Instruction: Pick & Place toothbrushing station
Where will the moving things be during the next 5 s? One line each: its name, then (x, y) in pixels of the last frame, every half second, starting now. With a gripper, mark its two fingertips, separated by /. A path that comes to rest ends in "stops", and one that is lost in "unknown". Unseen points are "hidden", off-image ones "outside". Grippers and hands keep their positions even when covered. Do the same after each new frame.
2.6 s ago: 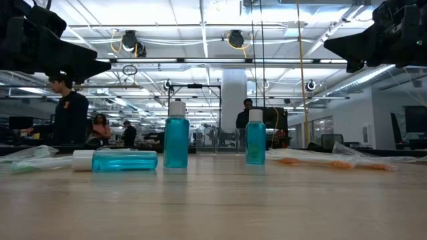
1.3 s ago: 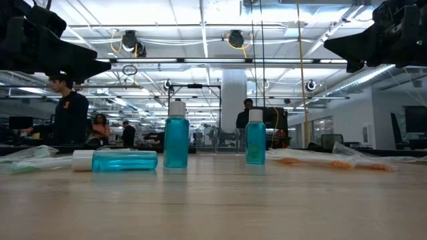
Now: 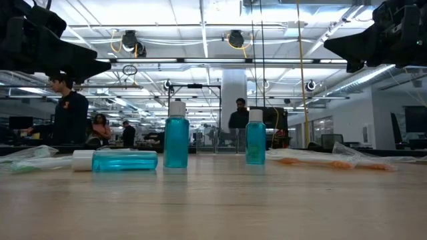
wrapped orange toothbrush: (296, 153) (296, 153) (296, 153) (296, 153) (296, 153) (296, 153) (296, 153) (296, 153) (297, 153) (295, 151) (284, 141)
robot's right gripper: (327, 57)/(326, 58) (327, 57)/(326, 57) (327, 57)/(326, 57) (326, 52)/(326, 52) (327, 56)/(326, 57) (302, 59)/(298, 71) (281, 127)/(282, 127) (278, 140)/(279, 139) (280, 150)/(281, 149) (280, 149)/(280, 149) (258, 114)/(258, 114)

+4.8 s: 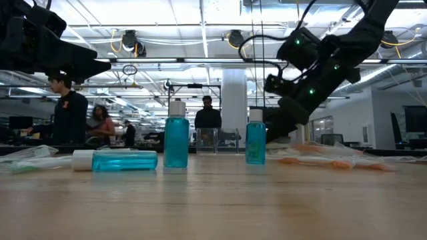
wrapped orange toothbrush: (292, 147) (272, 130) (251, 113) (240, 110) (243, 123) (245, 129) stops
robot's right gripper: (269, 137)/(269, 137) (243, 71)/(243, 71) (233, 68)/(233, 68) (236, 90)/(236, 90) (237, 103)/(237, 103) (237, 109)/(237, 109) (236, 106)/(241, 107) (245, 100)/(248, 102) (254, 130)/(256, 132) (256, 133)/(259, 133) (267, 120)/(270, 121)

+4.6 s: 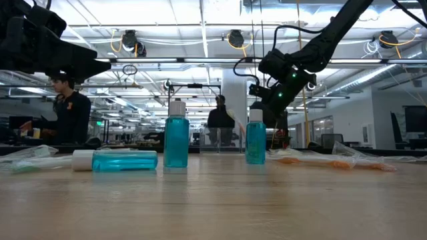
wrapped orange toothbrush: (312, 155) (312, 155) (312, 155) (312, 155) (312, 155) (312, 155) (304, 151) (280, 131) (259, 107) (253, 111) (252, 125)
robot's right gripper: (253, 131)/(256, 130) (276, 117)/(278, 118) (295, 133)/(299, 133) (294, 143)/(301, 143) (295, 148)/(301, 149) (292, 149)/(296, 149) (282, 141)/(282, 141) (252, 110)/(252, 110) (253, 72)/(253, 72) (241, 82)/(241, 82) (243, 106)/(243, 106)

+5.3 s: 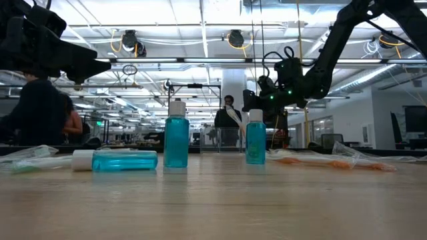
wrapped orange toothbrush: (252, 129) (251, 129) (248, 127) (248, 127) (247, 122) (244, 116) (242, 116) (239, 117) (242, 121) (246, 126) (246, 127)
robot's right gripper: (244, 111)/(244, 111) (241, 111)/(241, 111) (237, 108)/(237, 108) (237, 111)/(239, 112) (236, 105)/(239, 108) (235, 97)/(238, 99) (242, 110)/(246, 111) (225, 92)/(228, 95) (225, 109)/(228, 110) (227, 113)/(230, 113) (231, 107)/(234, 107)

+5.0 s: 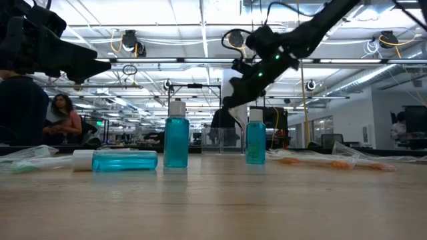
blue mouthwash bottle: (256, 137) (256, 137) (256, 137) (256, 137) (255, 137) (255, 137) (255, 137) (256, 137) (249, 129) (239, 117) (232, 105)
robot's right gripper: (231, 107)/(234, 107) (256, 133)/(257, 134) (258, 133)/(261, 133) (259, 131)/(262, 130) (268, 110)/(269, 112) (271, 100)/(269, 106) (260, 108)/(261, 113) (260, 110)/(261, 113) (261, 111)/(261, 113) (248, 96)/(249, 98) (233, 82)/(235, 84)

